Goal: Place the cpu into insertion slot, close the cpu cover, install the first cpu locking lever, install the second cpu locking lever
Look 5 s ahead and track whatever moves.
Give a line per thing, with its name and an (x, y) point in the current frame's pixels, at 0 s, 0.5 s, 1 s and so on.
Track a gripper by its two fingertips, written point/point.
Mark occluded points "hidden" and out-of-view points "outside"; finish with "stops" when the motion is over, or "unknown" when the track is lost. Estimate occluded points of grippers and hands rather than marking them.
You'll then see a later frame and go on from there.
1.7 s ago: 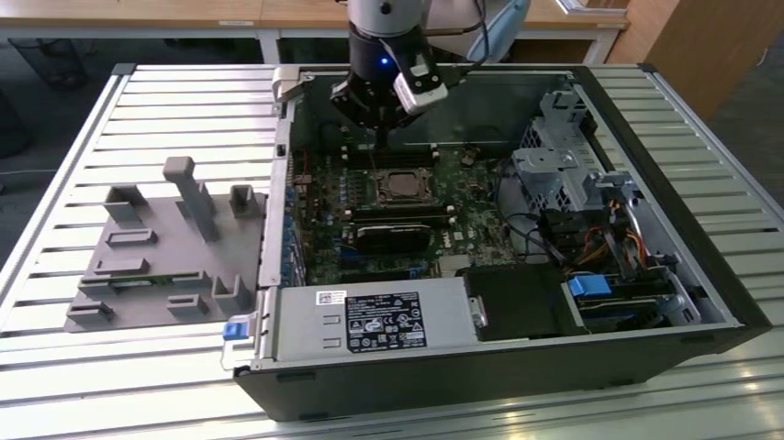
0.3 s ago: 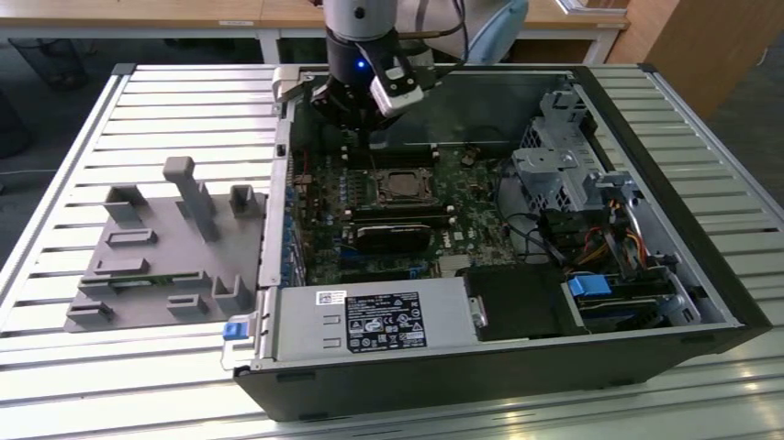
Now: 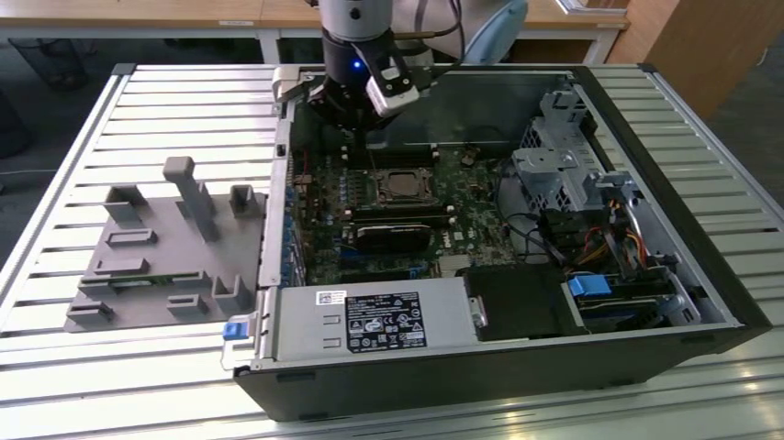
first metal cpu locking lever: (372, 159) (372, 159) (372, 159) (372, 159) (376, 157) (385, 158) (397, 161) stops
gripper: (361, 158)/(361, 158) (359, 156)/(359, 156) (359, 154)/(359, 154) (363, 153)/(363, 153) (370, 153)/(370, 153) (379, 153)/(379, 153) (384, 153)/(384, 153) (385, 153)/(385, 153) stops

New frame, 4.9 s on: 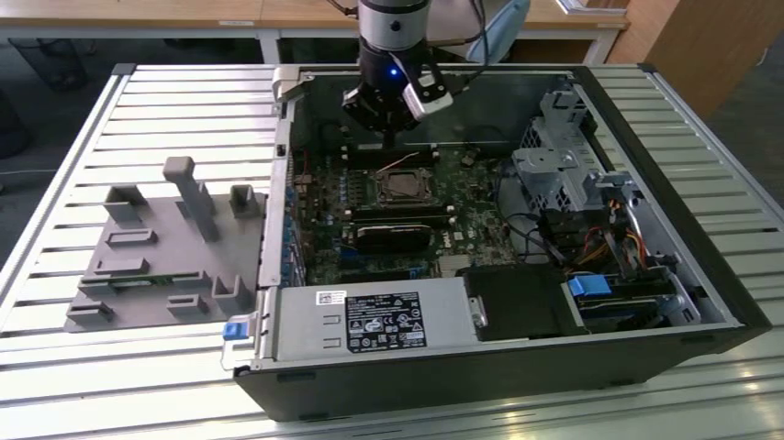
gripper: (389, 156)/(389, 156) (393, 157)/(393, 157) (398, 158)/(397, 158) (400, 159)/(400, 159) (402, 160)/(401, 161) (403, 161)/(402, 161) stops

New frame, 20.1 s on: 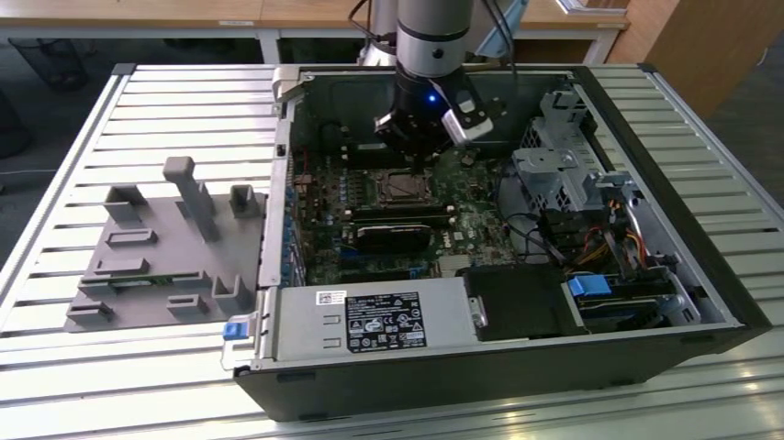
gripper: (417, 179)/(416, 179) (417, 182)/(417, 182) (417, 181)/(417, 181) (418, 185)/(418, 186) (419, 190)/(418, 190) (418, 193)/(417, 193) (418, 197)/(418, 197) (413, 199)/(412, 199) (403, 200)/(403, 200) stops

